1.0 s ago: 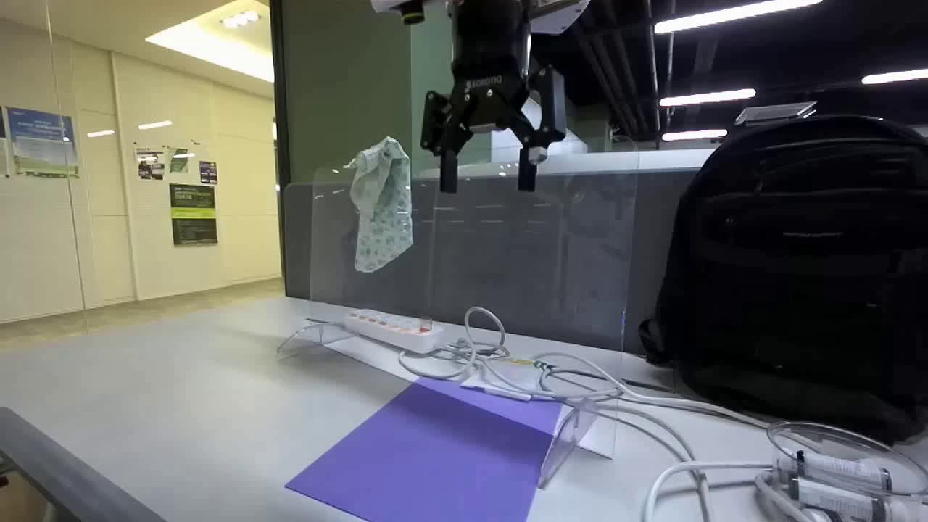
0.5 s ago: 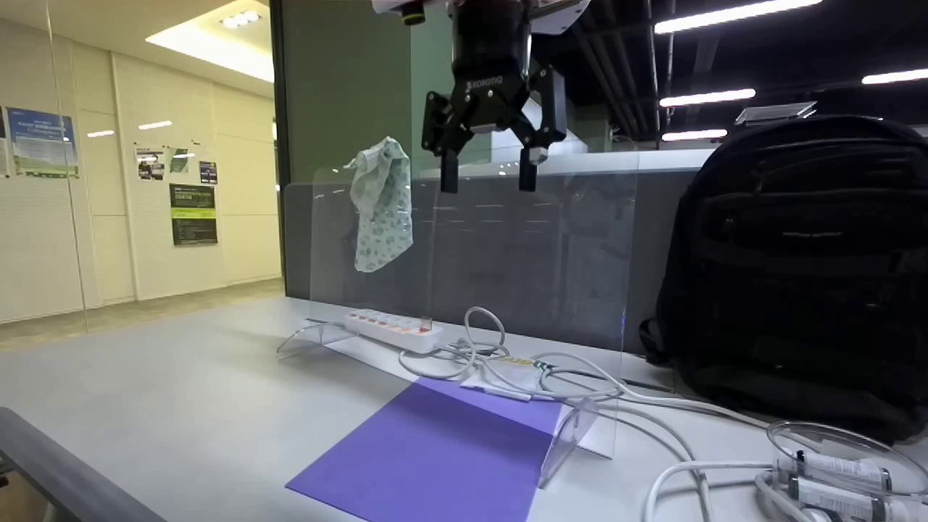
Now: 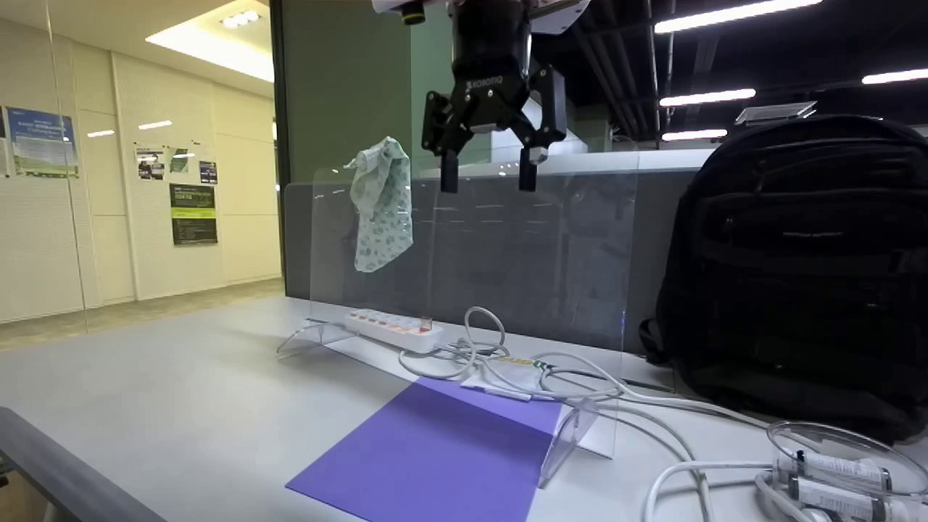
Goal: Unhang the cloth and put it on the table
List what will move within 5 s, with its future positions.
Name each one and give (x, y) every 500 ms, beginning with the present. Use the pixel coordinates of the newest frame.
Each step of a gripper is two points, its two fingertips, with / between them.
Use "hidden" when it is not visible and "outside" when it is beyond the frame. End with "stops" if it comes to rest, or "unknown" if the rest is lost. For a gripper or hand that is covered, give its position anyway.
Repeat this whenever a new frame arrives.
green patterned cloth: (381, 204) (381, 204) (381, 204) (381, 204) (381, 204) (381, 205) (381, 206) (381, 206) (380, 205) (354, 263) (320, 342)
gripper: (526, 190)/(453, 192) (506, 181)/(442, 187) (417, 152)/(366, 156) (384, 129)/(337, 130) (382, 129)/(336, 130) (371, 147)/(326, 147) (389, 147)/(345, 145) (393, 162)/(357, 160) (379, 165)/(366, 163) (345, 191)/(345, 191) (315, 251)/(314, 251)

